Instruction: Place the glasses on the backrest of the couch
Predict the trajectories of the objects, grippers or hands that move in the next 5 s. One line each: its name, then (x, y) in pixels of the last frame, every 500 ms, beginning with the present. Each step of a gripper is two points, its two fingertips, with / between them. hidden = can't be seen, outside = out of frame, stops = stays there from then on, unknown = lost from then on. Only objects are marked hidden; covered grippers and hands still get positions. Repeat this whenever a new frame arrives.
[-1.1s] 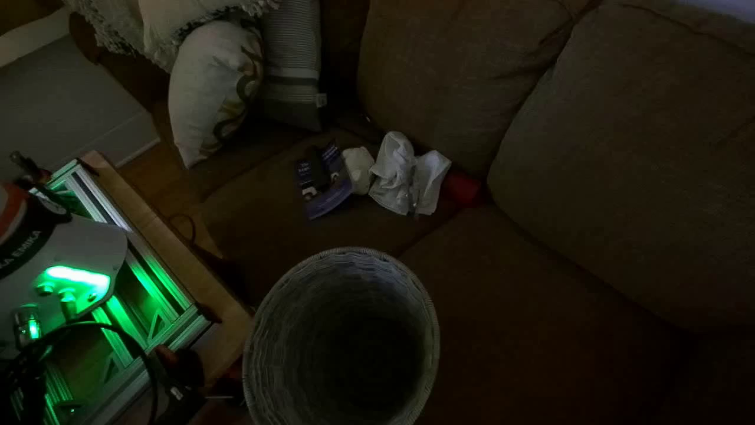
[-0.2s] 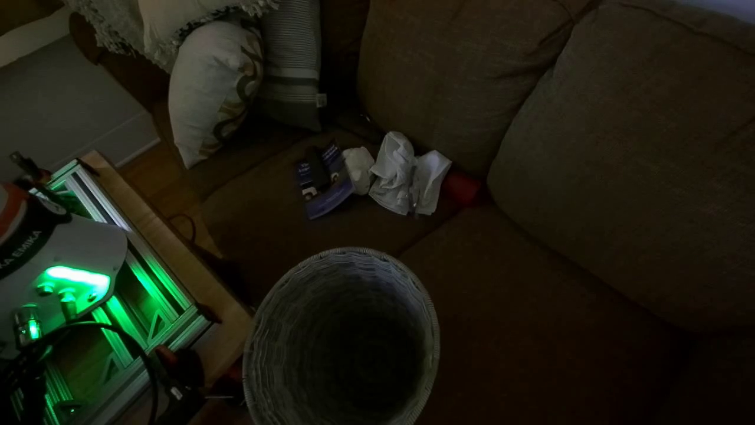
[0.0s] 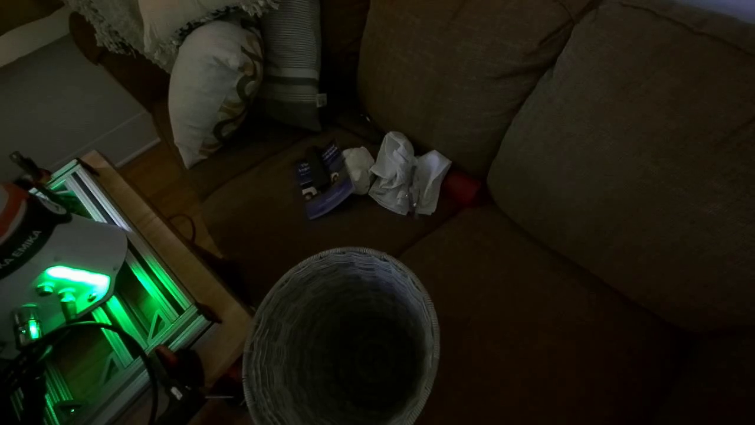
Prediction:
gripper: outside (328, 51)/(303, 33) (350, 90)/(326, 71) (401, 120)/(373, 94) (398, 176)/(371, 153) (405, 195)/(379, 172) (425, 193)/(395, 174) (448, 197)/(411, 188) (426, 189)/(391, 189) (431, 171)/(400, 173) (428, 189)/(415, 189)

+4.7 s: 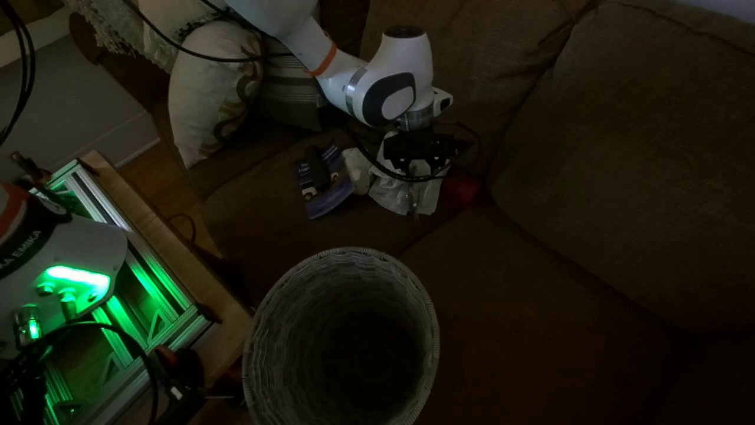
clear safety glasses: (419, 185) (419, 185) (419, 185) (425, 208) (453, 238) (474, 218) (482, 165) (486, 125) hidden hidden hidden
gripper: (433, 177)/(410, 178) (426, 191)/(408, 191) (416, 191)/(412, 191) (419, 202)/(418, 202) (451, 258)/(451, 258) (459, 238)/(459, 238) (474, 151)/(474, 151) (474, 135)/(474, 135) (513, 8)/(512, 9) outside outside

